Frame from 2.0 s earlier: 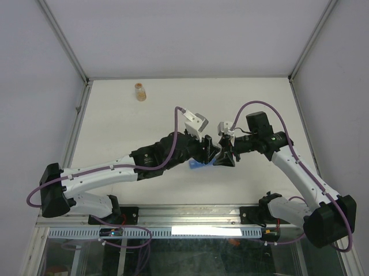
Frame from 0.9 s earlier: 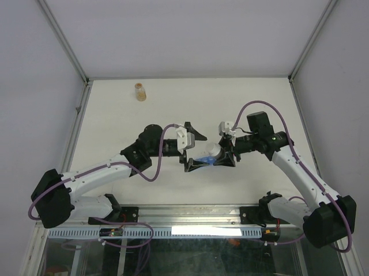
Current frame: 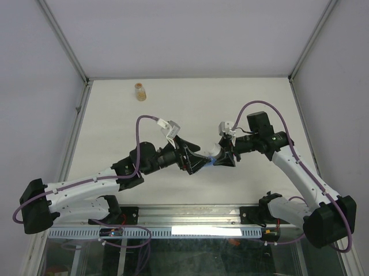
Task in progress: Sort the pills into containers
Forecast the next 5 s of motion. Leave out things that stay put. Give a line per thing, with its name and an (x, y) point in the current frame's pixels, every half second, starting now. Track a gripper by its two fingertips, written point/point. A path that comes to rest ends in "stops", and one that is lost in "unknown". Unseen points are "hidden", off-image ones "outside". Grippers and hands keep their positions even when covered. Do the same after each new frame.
robot's left gripper: (200, 147)/(210, 158) (200, 141)/(215, 149) (207, 142)/(218, 148) (211, 146)/(217, 151) (216, 144)/(216, 162) (201, 135)/(208, 157) (207, 145)/(219, 154) (210, 145)/(218, 150) (215, 148)/(218, 154) (213, 140)/(215, 160) (197, 138)/(206, 152)

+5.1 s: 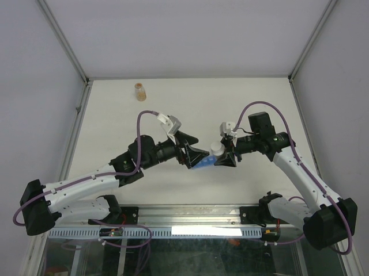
white-capped pill bottle: (220, 152) (220, 152) (220, 152) (220, 152) (220, 152) (220, 152) (220, 152) (219, 152) (203, 141) (179, 118) (170, 105)
robot's left gripper: (199, 140)/(209, 152) (209, 141)/(221, 150) (213, 141)/(222, 147) (214, 143)/(218, 150) (200, 136)/(206, 159) (202, 138)/(213, 151) (211, 140)/(221, 149) (216, 143)/(221, 149) (204, 139)/(209, 145) (172, 109)/(179, 111) (158, 91)/(164, 91)
robot's right gripper: (214, 163)/(213, 152) (214, 163)/(213, 152) (214, 163)/(213, 152) (214, 163)/(213, 152) (214, 163)/(213, 152) (214, 163)/(213, 152) (214, 163)/(213, 152) (214, 162)/(213, 152) (214, 166)/(214, 145) (216, 159)/(218, 138) (216, 157)/(218, 137)

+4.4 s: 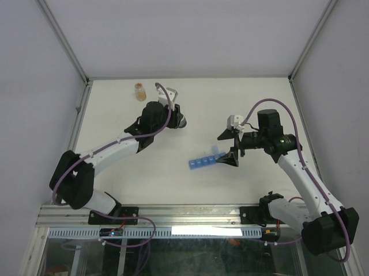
white-capped pill bottle: (180, 120) (171, 107) (164, 95) stops
robot's left gripper: (175, 113)/(182, 115) (158, 92)/(164, 92) (155, 91)/(170, 91) (168, 104)/(182, 114) (193, 141)/(197, 159) (198, 154)/(201, 170) (202, 158)/(204, 165) stops
robot's right gripper: (216, 160)/(217, 139) (216, 158)/(218, 137) (216, 157)/(218, 137) (215, 146)/(223, 131) (217, 138)/(227, 131) (220, 136)/(229, 132) (221, 140)/(226, 139) (221, 145)/(221, 145) (218, 148)/(218, 148) (218, 157)/(218, 157) (219, 157)/(219, 157)

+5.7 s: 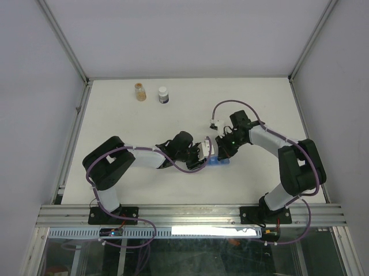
robot's left gripper: (204, 159)/(205, 166) (203, 157)/(205, 169) (209, 143)/(215, 162) (199, 141)/(207, 159) (181, 137)/(189, 151) (174, 124)/(184, 137) (164, 110)/(176, 128) (161, 107)/(174, 127) (161, 104)/(175, 125) (162, 107)/(178, 127) (167, 109)/(183, 128)
robot's right gripper: (219, 159)/(219, 159) (221, 154)/(221, 154) (225, 148)/(226, 147) (229, 143)/(231, 140) (235, 137)/(247, 123) (248, 113)/(269, 101) (252, 103)/(274, 90) (256, 94)/(280, 83) stops

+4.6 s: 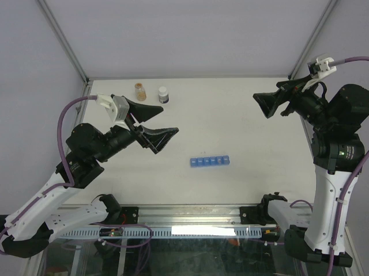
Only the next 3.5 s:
robot's left gripper: (163, 108)/(178, 128) (168, 110)/(183, 129) (171, 111)/(186, 129) (173, 112)/(187, 131) (173, 112)/(187, 131) (172, 113)/(186, 133) stops

